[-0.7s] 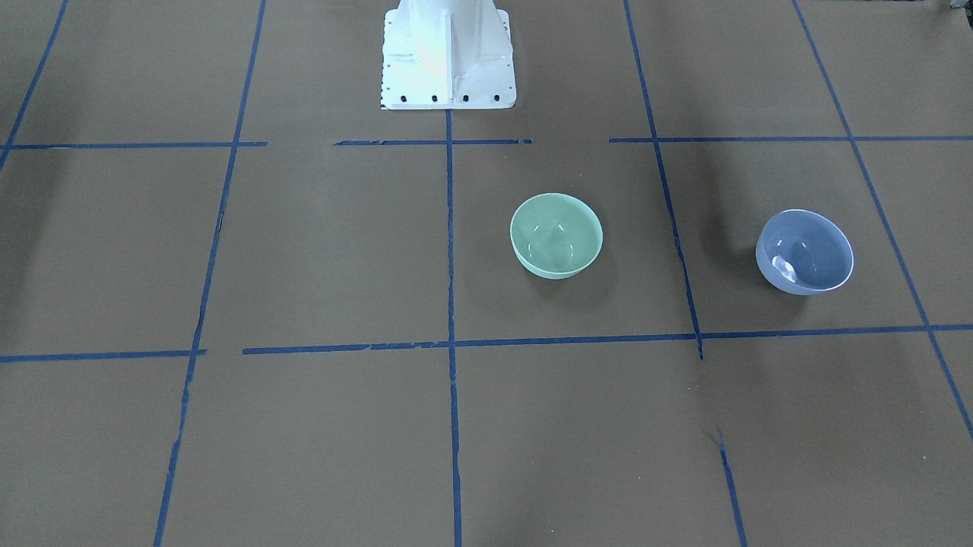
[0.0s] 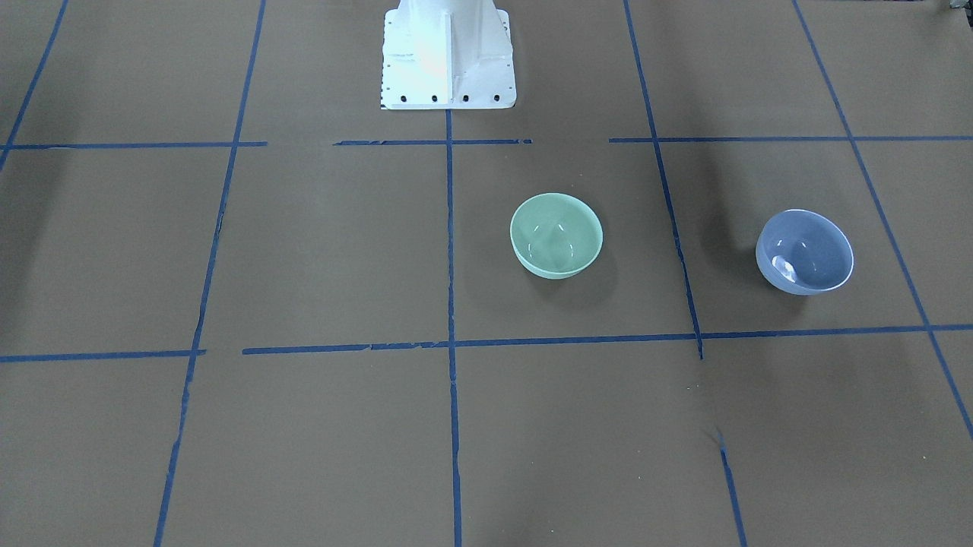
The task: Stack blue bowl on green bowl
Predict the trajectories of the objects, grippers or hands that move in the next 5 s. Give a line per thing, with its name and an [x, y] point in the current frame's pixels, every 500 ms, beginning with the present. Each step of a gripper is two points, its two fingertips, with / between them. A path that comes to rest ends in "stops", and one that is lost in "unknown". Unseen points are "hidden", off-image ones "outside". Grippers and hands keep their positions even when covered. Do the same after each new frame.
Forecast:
blue bowl: [804, 252] [804, 252] [804, 252] [803, 250] [801, 247] [798, 244] [760, 226] [716, 206] [672, 185] [612, 200] [568, 210]
robot's left gripper: outside outside [956, 224]/[904, 221] [885, 236]/[836, 236] [856, 247]/[813, 245] [832, 249]/[825, 249] [840, 228]/[837, 227] [864, 201]/[860, 200] [713, 190]/[709, 190] [616, 197]/[613, 197] [608, 216]/[605, 216]

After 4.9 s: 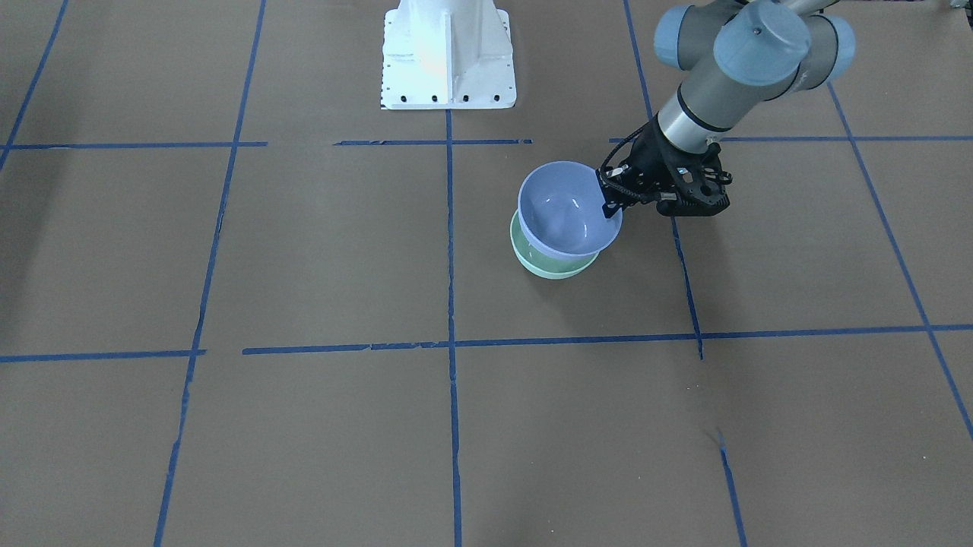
blue bowl: [569, 210] [568, 211] [568, 212] [566, 215] [556, 229] stops
robot's left gripper: [607, 213]/[604, 213] [608, 218]/[605, 218] [604, 216]/[601, 216] [605, 215]/[601, 215] [619, 214]/[586, 213] [634, 209]/[584, 206] [731, 240]/[672, 229] [928, 259]/[857, 246] outside outside outside

